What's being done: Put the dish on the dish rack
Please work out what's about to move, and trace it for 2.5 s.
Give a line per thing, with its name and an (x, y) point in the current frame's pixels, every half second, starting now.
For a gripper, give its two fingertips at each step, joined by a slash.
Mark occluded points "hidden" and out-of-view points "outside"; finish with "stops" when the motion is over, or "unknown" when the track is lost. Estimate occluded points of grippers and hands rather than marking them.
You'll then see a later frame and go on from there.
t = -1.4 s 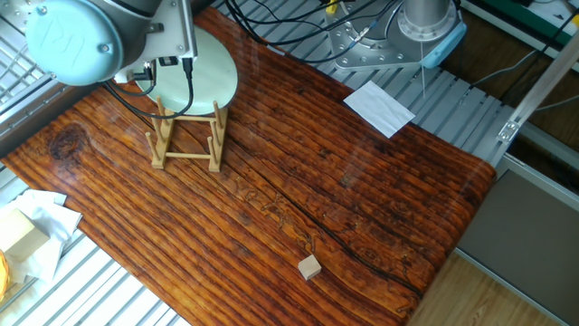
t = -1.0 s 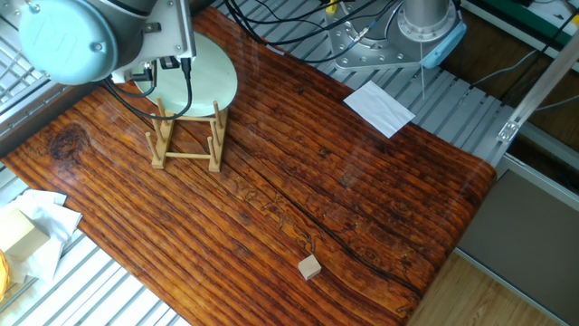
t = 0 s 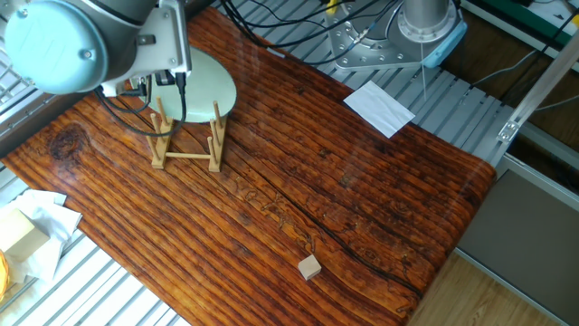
gripper: (174, 24)/(177, 44) (177, 40)/(178, 61) (170, 66)/(167, 78) (196, 93)/(186, 102) (219, 128)/(212, 130) (208, 132)/(207, 132)

